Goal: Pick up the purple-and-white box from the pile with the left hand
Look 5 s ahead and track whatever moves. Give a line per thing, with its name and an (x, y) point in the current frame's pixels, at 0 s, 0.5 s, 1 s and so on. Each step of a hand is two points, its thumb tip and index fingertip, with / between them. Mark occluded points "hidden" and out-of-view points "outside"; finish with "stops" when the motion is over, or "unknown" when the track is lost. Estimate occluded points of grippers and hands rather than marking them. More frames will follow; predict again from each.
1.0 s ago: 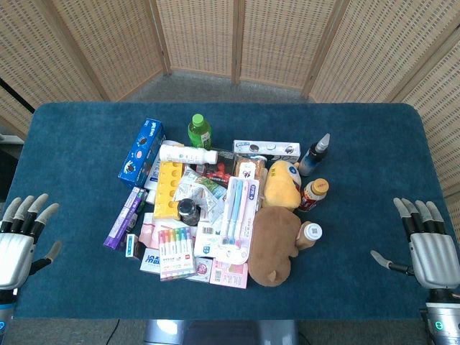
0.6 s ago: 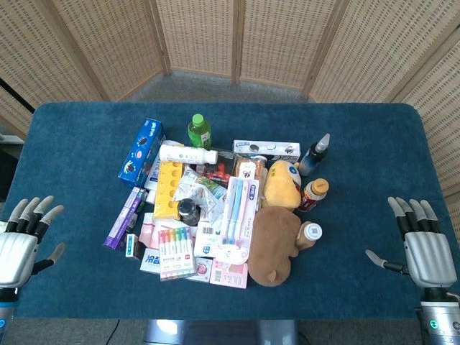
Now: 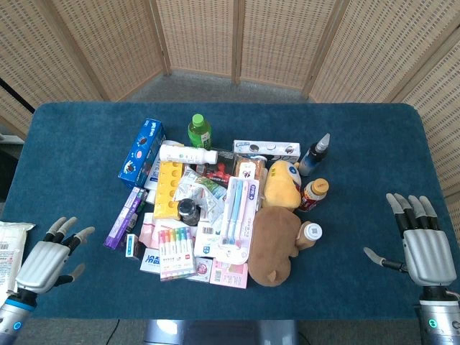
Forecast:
purple-and-white box: (126, 218) (126, 218) (121, 216) (113, 216) (114, 218) (114, 218) (114, 218) (116, 219) (99, 202) (70, 189) (68, 191)
left hand: (83, 265)/(93, 229) (114, 275)/(127, 241) (110, 267)/(124, 234) (85, 255)/(94, 222) (72, 248)/(75, 211) (73, 245)/(73, 204) (102, 238)/(106, 200) (120, 229)/(124, 206) (106, 210)/(100, 185) (76, 201)/(58, 169) (73, 203)/(55, 171)
right hand: (364, 249)/(389, 195) (373, 252)/(399, 198) (373, 255)/(399, 201) (369, 257)/(394, 202) (367, 258)/(392, 203) (367, 259)/(392, 204) (368, 262)/(393, 207) (374, 264)/(403, 208) (369, 262)/(396, 207) (362, 260)/(387, 207) (365, 262)/(390, 208)

